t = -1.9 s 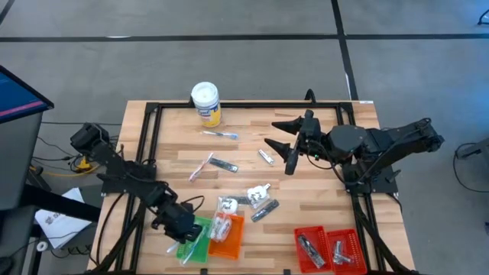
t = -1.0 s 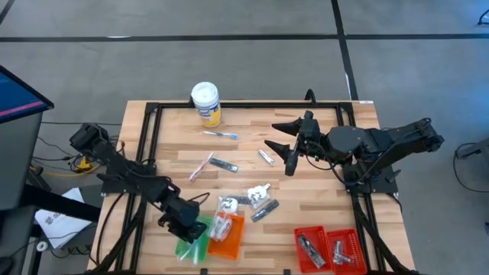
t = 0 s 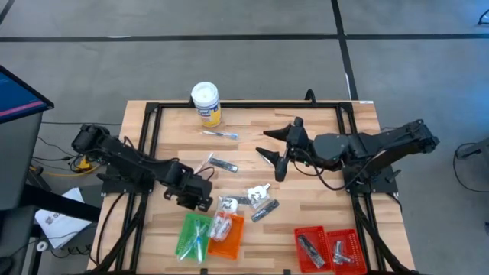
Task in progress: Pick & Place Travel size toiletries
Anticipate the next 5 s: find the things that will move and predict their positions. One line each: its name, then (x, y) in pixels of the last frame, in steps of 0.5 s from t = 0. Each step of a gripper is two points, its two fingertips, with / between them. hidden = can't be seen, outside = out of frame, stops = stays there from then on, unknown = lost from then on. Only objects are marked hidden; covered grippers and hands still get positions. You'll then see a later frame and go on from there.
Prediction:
robot's left gripper: (193, 210)/(194, 210) (193, 212)/(193, 212) (193, 211)/(193, 211) (192, 208)/(192, 208) (188, 213)/(188, 213) (195, 201)/(195, 201) (204, 175)/(205, 175) (218, 144)/(218, 144) (215, 132)/(215, 132) (234, 142)/(234, 142) (235, 143)/(236, 143)
robot's right gripper: (257, 147)/(264, 132) (257, 147)/(264, 132) (257, 147)/(264, 132) (257, 147)/(264, 132) (257, 147)/(264, 132) (257, 147)/(264, 133) (261, 153)/(266, 137) (269, 135)/(272, 129) (269, 117)/(270, 116) (273, 148)/(271, 145) (272, 165)/(273, 162)

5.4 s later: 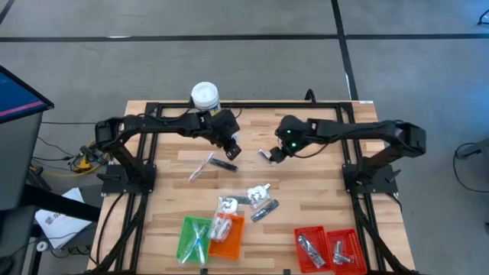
robot's left gripper: (237, 147)/(237, 147) (238, 151)/(238, 151) (230, 145)/(230, 145) (227, 142)/(227, 142) (228, 142)/(228, 142) stops
robot's right gripper: (269, 160)/(276, 156) (262, 157)/(265, 155) (266, 155)/(266, 155) (269, 152)/(270, 151) (262, 159)/(269, 152) (265, 162)/(271, 155) (266, 161)/(270, 157) (267, 160)/(269, 158) (267, 160)/(269, 159) (271, 159)/(272, 158) (281, 165)/(282, 164)

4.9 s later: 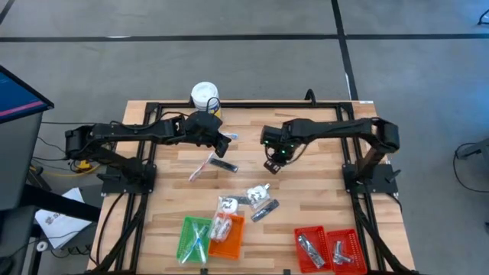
silver nail clipper: hidden hidden hidden (355, 230) (350, 241) (343, 244) hidden hidden (342, 255) stops
robot's left gripper: (231, 140)/(231, 140) (236, 141)/(236, 142) (239, 155)/(239, 155) (239, 157)/(239, 157) (240, 157)/(240, 157) (240, 159)/(240, 159) (240, 162)/(240, 162) (240, 163)/(240, 163) (240, 163)/(240, 163) (241, 166)/(241, 166) (237, 170)/(237, 170)
robot's right gripper: (277, 163)/(279, 161) (300, 183)/(302, 181) (341, 219)/(342, 217) (363, 240)/(364, 238) (354, 250)/(356, 248) (348, 250)/(350, 248) (341, 252)/(343, 250) (342, 258)/(345, 256) (344, 246)/(351, 236) (313, 216)/(320, 208) (275, 190)/(280, 185)

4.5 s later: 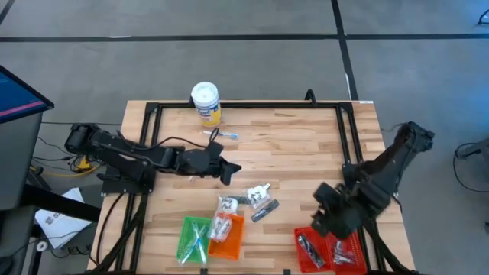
bagged white dental floss: (258, 196) (258, 196) (258, 196) (258, 196) (257, 197) (254, 186) (252, 164) (252, 148) (250, 143) (250, 139) (250, 138)
robot's left gripper: (241, 166)/(241, 166) (237, 170)/(237, 170) (227, 178)/(227, 178) (229, 179)/(229, 179) (229, 179)/(229, 179) (230, 179)/(230, 179) (231, 169)/(231, 169) (233, 145)/(234, 145) (234, 145)/(236, 146) (235, 142)/(237, 143) (236, 139)/(238, 140)
robot's right gripper: (313, 216)/(320, 208) (275, 190)/(280, 185) (270, 177)/(276, 173) (260, 188)/(266, 183) (258, 194)/(264, 190) (258, 191)/(259, 190) (256, 157)/(256, 157) (258, 143)/(258, 143) (256, 140)/(256, 140) (256, 137)/(256, 137) (256, 135)/(256, 135)

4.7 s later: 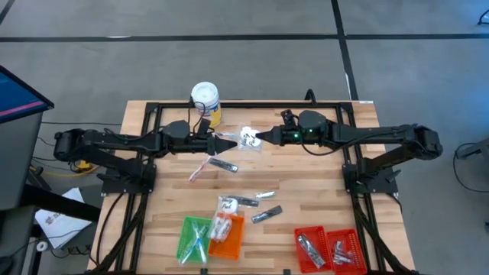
bagged white dental floss: (250, 138) (250, 138) (250, 137) (250, 136) (249, 141) (246, 154) (245, 179) (245, 210) (237, 219) (231, 224) (229, 229)
robot's left gripper: (236, 143)/(237, 144) (236, 135)/(237, 136) (238, 130)/(239, 131) (241, 136)/(242, 137) (243, 138)/(243, 139) (244, 151)/(244, 151) (232, 176)/(232, 176) (243, 213)/(243, 213) (231, 229)/(231, 229) stops
robot's right gripper: (256, 136)/(256, 136) (256, 135)/(256, 135) (256, 134)/(257, 134) (256, 134)/(257, 134) (257, 133)/(257, 133) (256, 136)/(259, 137) (283, 151)/(282, 148) (295, 177)/(291, 170) (295, 188)/(292, 180) (288, 195)/(286, 186) (288, 195)/(286, 186)

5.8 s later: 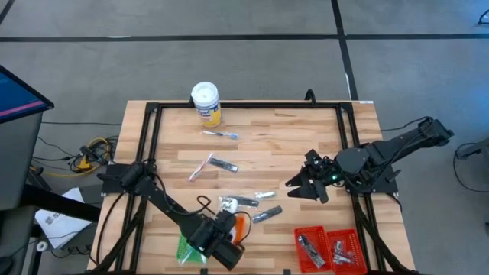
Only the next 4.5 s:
bagged white dental floss: (225, 235) (228, 230) (230, 227) (227, 226) stops
robot's left gripper: (225, 237)/(225, 237) (226, 236)/(226, 236) (231, 231)/(231, 231) (224, 229)/(224, 229) (227, 227)/(228, 228) (221, 228)/(229, 231) (225, 200)/(231, 202) (208, 171)/(213, 174) (208, 165)/(210, 166) (220, 157)/(220, 157)
robot's right gripper: (288, 195)/(286, 186) (287, 194)/(286, 185) (288, 194)/(286, 185) (287, 194)/(286, 185) (287, 194)/(286, 185) (287, 194)/(286, 185) (286, 192)/(285, 182) (278, 167)/(280, 160) (261, 155)/(262, 148) (249, 164)/(253, 159)

